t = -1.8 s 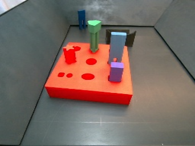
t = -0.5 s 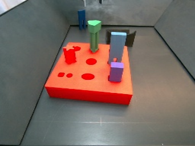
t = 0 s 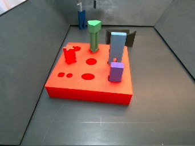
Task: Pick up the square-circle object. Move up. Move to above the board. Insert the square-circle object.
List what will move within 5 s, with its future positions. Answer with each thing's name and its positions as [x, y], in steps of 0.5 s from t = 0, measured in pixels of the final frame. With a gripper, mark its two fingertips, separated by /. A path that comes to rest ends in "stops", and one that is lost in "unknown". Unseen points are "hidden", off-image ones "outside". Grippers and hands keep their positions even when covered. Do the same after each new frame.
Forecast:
dark blue square-circle peg: [82, 20] [82, 20] [82, 20] [82, 20] [82, 19] [82, 19] [82, 17] [84, 11] [86, 2] hidden hidden
gripper: [95, 9]/[82, 11] [90, 11]/[78, 14] [89, 16]/[77, 19] [87, 17]/[75, 20] [85, 18]/[79, 19] [85, 18]/[79, 19] [85, 18]/[79, 19] [85, 9]/[79, 11] outside/[83, 1] outside outside

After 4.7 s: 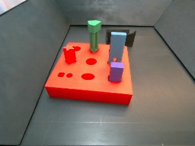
dark blue square-circle peg: hidden hidden hidden hidden hidden hidden [67, 0] [49, 16] [53, 30] [56, 41] [57, 49]
gripper: outside outside outside outside outside outside outside [60, 13]/[43, 13] [64, 30]/[48, 31] [70, 43]/[55, 43] [68, 52]/[54, 52]

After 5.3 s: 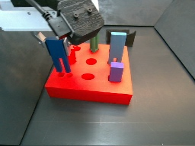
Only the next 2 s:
dark blue square-circle peg: [58, 54] [59, 57] [60, 60] [60, 63] [60, 65]
gripper: [68, 54]/[54, 54] [71, 58]/[57, 58] [69, 61]/[55, 60] [69, 64]/[56, 63] [69, 66]/[56, 65]

